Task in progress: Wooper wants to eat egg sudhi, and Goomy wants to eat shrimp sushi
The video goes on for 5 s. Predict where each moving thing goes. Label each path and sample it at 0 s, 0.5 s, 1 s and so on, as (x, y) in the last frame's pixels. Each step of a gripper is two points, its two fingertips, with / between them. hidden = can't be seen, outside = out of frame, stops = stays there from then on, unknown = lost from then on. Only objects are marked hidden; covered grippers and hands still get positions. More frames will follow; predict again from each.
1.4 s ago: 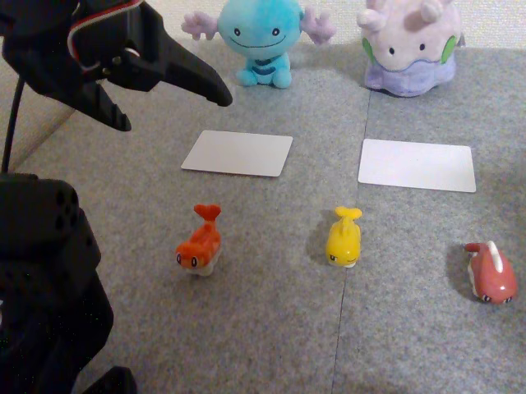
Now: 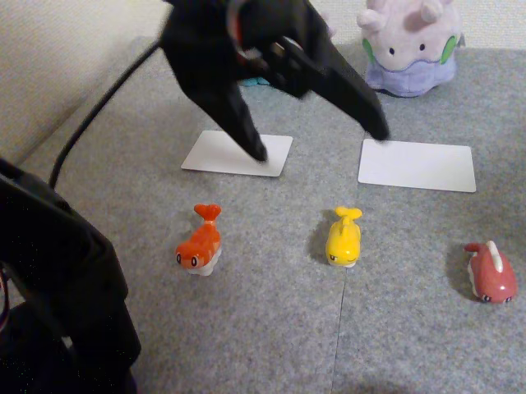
yellow fish figurine: (344, 239) (344, 239) (334, 238) (294, 197) (247, 147) (233, 142) (236, 147) stops
gripper: (269, 161)/(347, 154) (305, 252)/(379, 254) (320, 265)/(335, 265) (260, 186)/(268, 186) (216, 102)/(223, 101) (229, 157)/(243, 157) (228, 138)/(291, 137) (157, 172)/(231, 165) (156, 200)/(231, 187) (174, 235)/(255, 219) (179, 270)/(239, 256)

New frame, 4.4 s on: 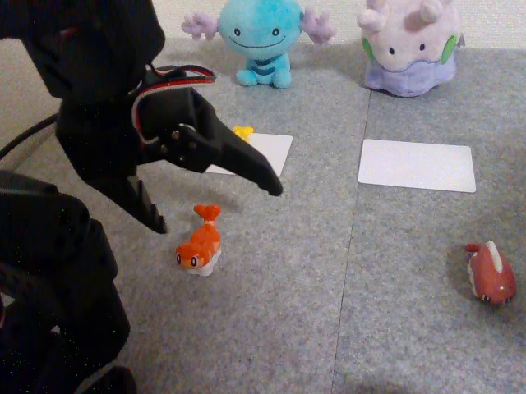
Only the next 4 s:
orange fish figurine: (201, 244) (202, 244) (196, 243) (189, 241) (195, 204) (279, 112) (393, 119) (421, 144) (430, 151)
gripper: (169, 233)/(249, 216) (175, 269)/(244, 254) (182, 267)/(209, 261) (184, 272)/(195, 270) (192, 244)/(201, 242) (275, 127)/(284, 125) (405, 148)/(414, 147) (421, 168)/(429, 168) (421, 170)/(453, 169)

